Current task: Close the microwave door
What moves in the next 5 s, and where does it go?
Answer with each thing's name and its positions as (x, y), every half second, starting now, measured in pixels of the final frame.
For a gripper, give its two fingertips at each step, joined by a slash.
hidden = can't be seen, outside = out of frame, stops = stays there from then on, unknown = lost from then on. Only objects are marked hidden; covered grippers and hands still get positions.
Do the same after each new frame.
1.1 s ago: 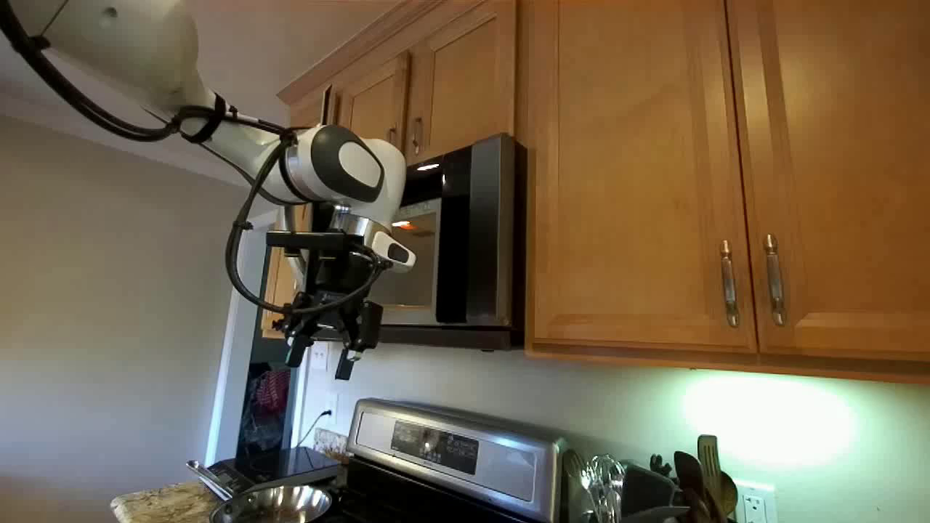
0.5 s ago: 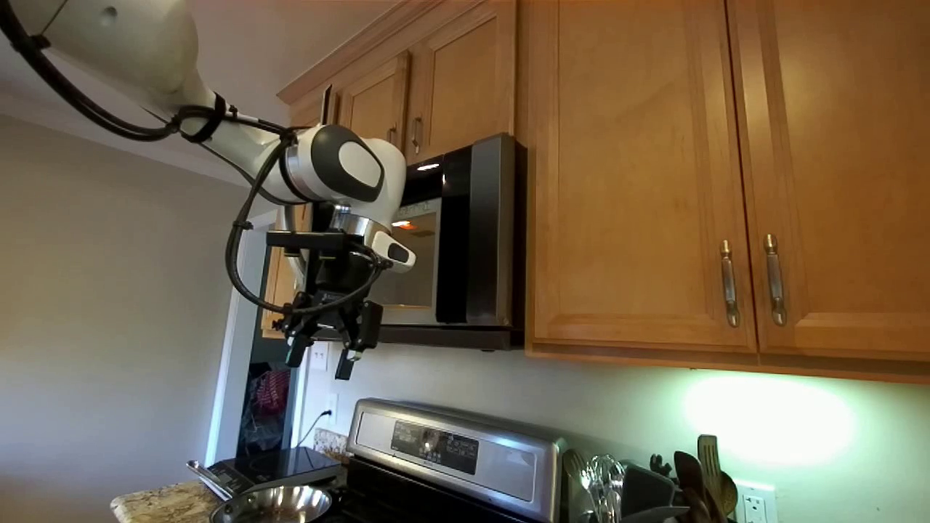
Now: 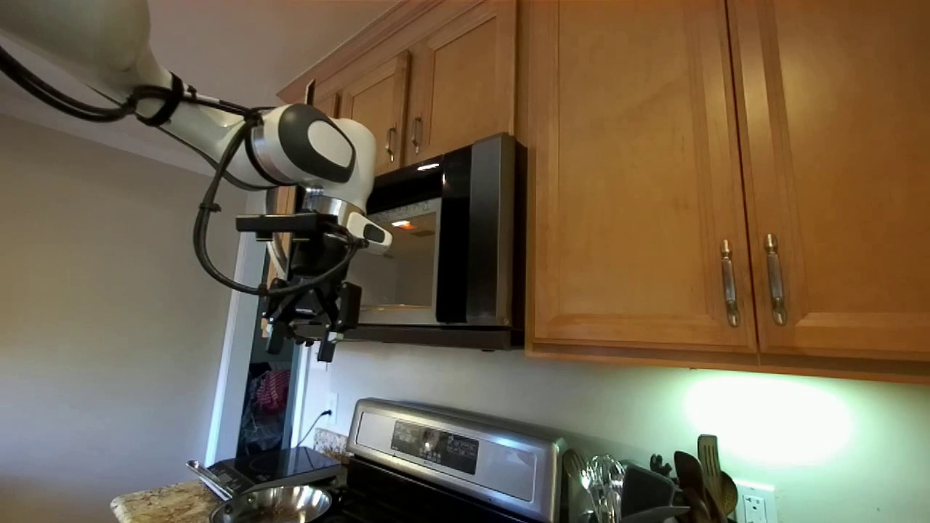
stainless steel microwave door: (301, 222) (289, 220) (276, 218) (268, 217) (270, 218) (294, 223) (325, 230) (353, 237) (350, 235) (353, 236) (366, 240)
gripper: (324, 362)/(276, 354) (253, 340)/(203, 341) (211, 333)/(172, 333) (203, 317)/(190, 316) (215, 306)/(213, 305) (284, 295)/(282, 295) (360, 312)/(359, 312) (345, 330)/(343, 330) (357, 311)/(356, 311) (387, 300)/(386, 301) (416, 301)/(415, 301)

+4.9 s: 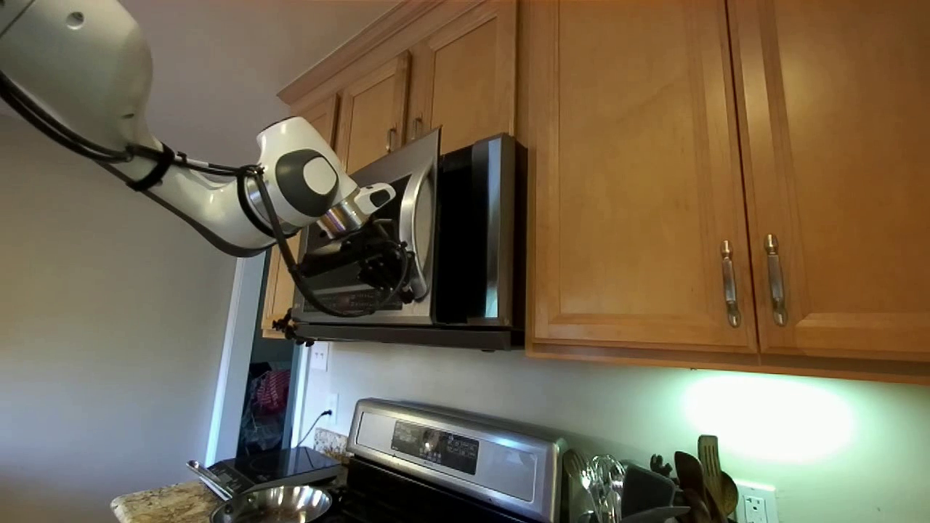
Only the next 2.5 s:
gripper: (412, 300)/(411, 300) (446, 313)/(445, 314) (454, 313)/(453, 314) (445, 324)/(444, 324) (374, 351)/(372, 351) (326, 347)/(304, 348)

